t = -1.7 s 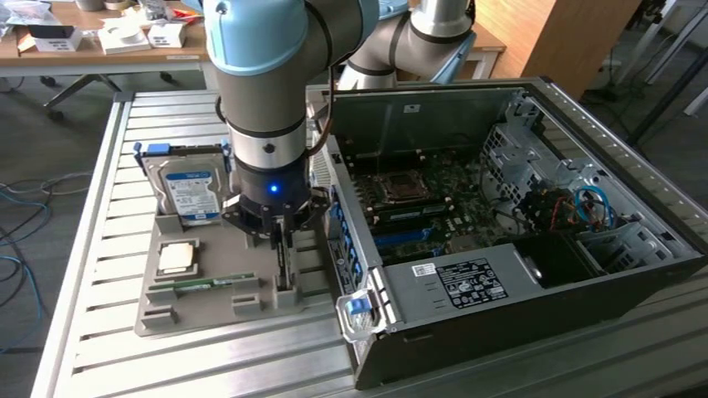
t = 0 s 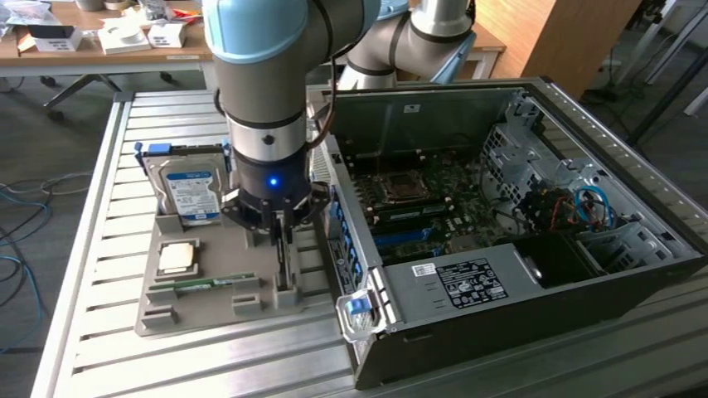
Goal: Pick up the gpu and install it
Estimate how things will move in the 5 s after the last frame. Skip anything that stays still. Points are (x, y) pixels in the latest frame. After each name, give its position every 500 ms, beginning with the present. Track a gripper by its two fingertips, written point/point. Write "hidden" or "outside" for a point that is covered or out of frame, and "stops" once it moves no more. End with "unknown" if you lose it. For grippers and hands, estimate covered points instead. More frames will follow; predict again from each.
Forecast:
graphics card with metal bracket: (282, 247) (282, 240) (281, 233) (280, 223) (279, 212) (279, 200) (278, 188) (277, 175) (277, 163) (276, 152) (275, 143)
gripper: (290, 237)/(278, 238) (289, 231)/(277, 232) (289, 222)/(276, 224) (289, 213)/(275, 214) (288, 202)/(275, 204) (287, 190)/(273, 191) (287, 177)/(272, 178) (286, 164)/(271, 165) (285, 150)/(270, 151) (285, 140)/(269, 141) (284, 132)/(268, 133)

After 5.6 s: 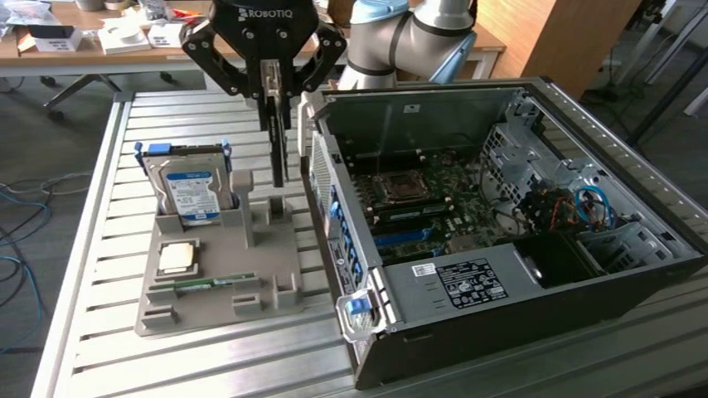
graphics card with metal bracket: (275, 132) (278, 132) (283, 130) (304, 129) (325, 127) (347, 126) (368, 124) (388, 123) (407, 121) (426, 121) (443, 119)
gripper: (284, 126)/(268, 127) (285, 125)/(268, 126) (293, 125)/(277, 126) (312, 123)/(296, 124) (332, 121)/(317, 122) (353, 119)/(338, 120) (373, 117)/(358, 118) (392, 116)/(378, 116) (411, 114)/(397, 115) (429, 112)/(416, 113) (447, 111)/(434, 112)

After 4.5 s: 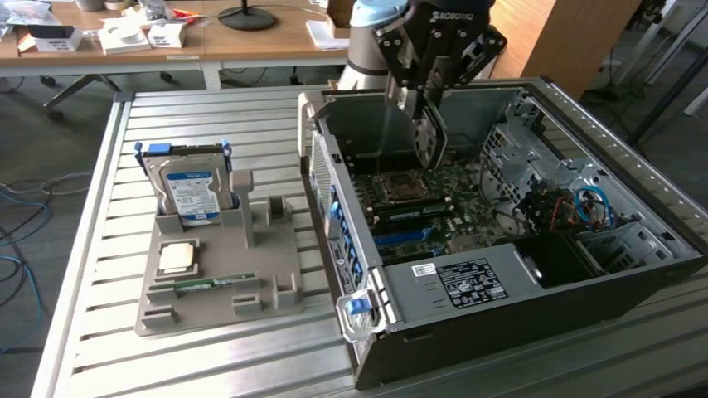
graphics card with metal bracket: (426, 121) (443, 119) (460, 117) (475, 116) (485, 115) (487, 115) (487, 115) (487, 115) (485, 114) stops
gripper: (429, 112)/(416, 113) (447, 111)/(434, 112) (464, 109)/(451, 110) (480, 108)/(468, 109) (493, 106)/(480, 108) stops

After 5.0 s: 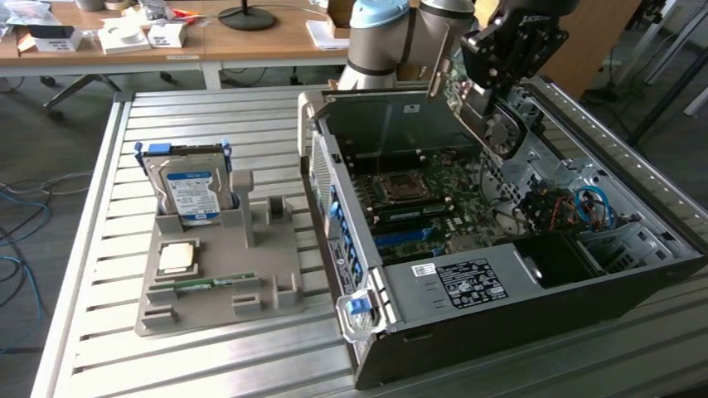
graphics card with metal bracket: (481, 113) (478, 112) (476, 111) (473, 111) (470, 111) (468, 111) (466, 111) (464, 111) stops

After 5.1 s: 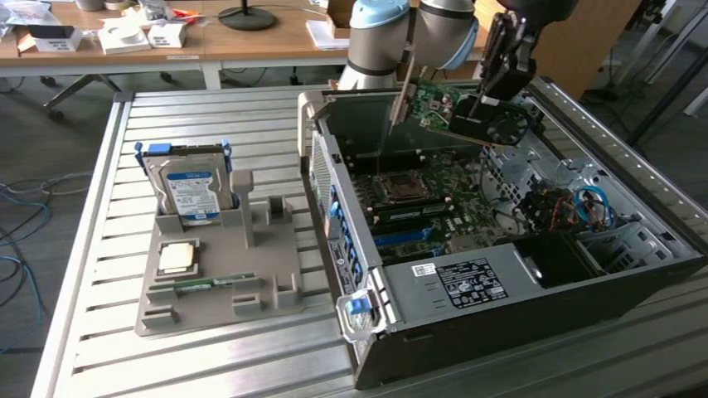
graphics card with metal bracket: (459, 113) (458, 113) (457, 114) (457, 115) (456, 116) (456, 117) (455, 120) (454, 124) (452, 128) (451, 132) (450, 134)
gripper: (478, 107)/(479, 115) (477, 107)/(479, 116) (476, 108)/(479, 116) (475, 108)/(479, 117) (474, 109)/(479, 117) (474, 109)/(480, 118) (473, 111)/(479, 120) (471, 115)/(477, 123) (469, 118)/(475, 127) (467, 122)/(474, 130) (466, 124)/(473, 132)

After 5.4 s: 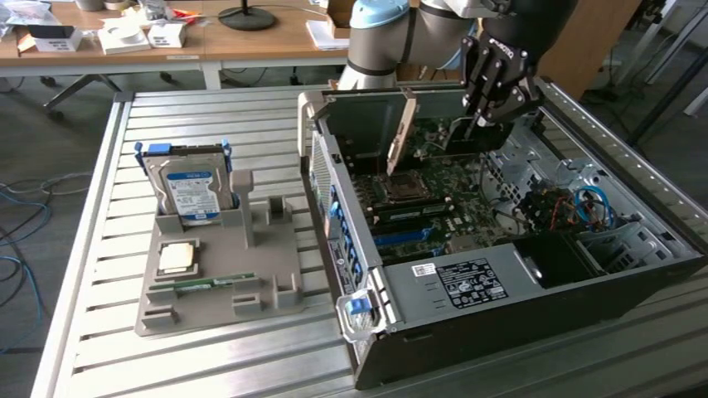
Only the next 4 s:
graphics card with metal bracket: (449, 136) (448, 138) (447, 140) (447, 143) (446, 145) (444, 149) (443, 153) (441, 157) (440, 161)
gripper: (466, 126)/(472, 134) (465, 128)/(471, 137) (463, 131)/(469, 140) (463, 132)/(469, 141) (463, 133)/(469, 142) (465, 136)/(471, 145) (464, 139)/(470, 148) (462, 145)/(468, 154) (460, 150)/(466, 159)

